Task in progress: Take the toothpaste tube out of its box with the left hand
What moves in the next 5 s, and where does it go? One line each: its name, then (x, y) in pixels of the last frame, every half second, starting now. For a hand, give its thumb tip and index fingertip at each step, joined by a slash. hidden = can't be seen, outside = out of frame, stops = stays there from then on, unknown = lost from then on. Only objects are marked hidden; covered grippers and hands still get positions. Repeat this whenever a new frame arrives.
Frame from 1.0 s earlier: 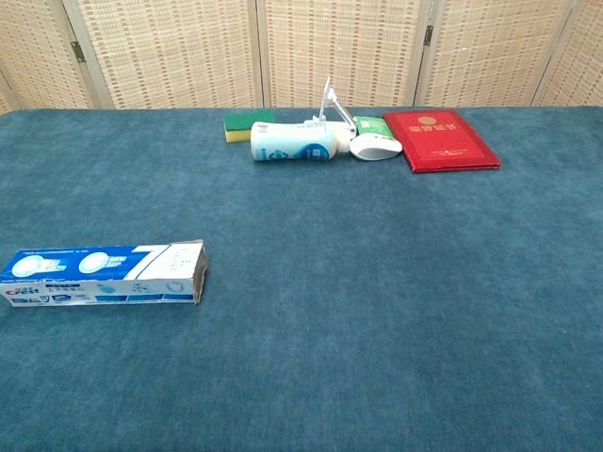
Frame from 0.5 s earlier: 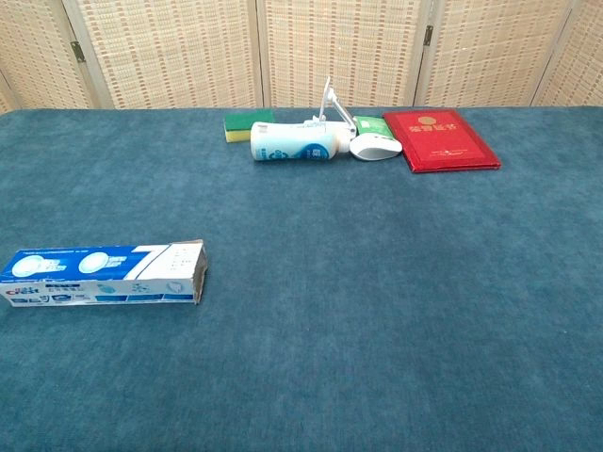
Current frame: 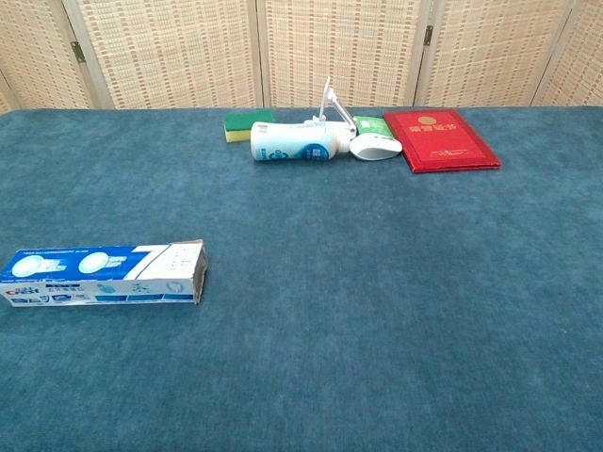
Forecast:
blue and white toothpaste box: (104, 275) (104, 275) (104, 275) (104, 275) (104, 274) (106, 271) (151, 263) (181, 245) (155, 198) (135, 149) (106, 88)
left robot hand: outside (18, 300)/(46, 218) (27, 301)/(51, 225) (36, 296)/(52, 237) (36, 294)/(45, 251) (38, 290)/(44, 252) (81, 265)/(93, 231) (114, 241)/(126, 208) (88, 181)/(108, 144) (65, 117)/(95, 80) (33, 35)/(70, 3)

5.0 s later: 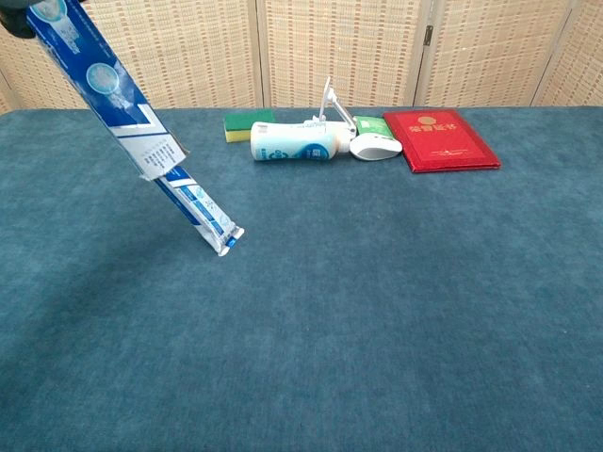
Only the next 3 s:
blue and white toothpaste box: (106, 88) (103, 28) (114, 13) (154, 90) (167, 169) (172, 169) (172, 169)
left robot hand: (33, 35)/(70, 3) outside outside (82, 97)/(88, 56) (74, 182)/(81, 94) (33, 210)/(65, 112) outside

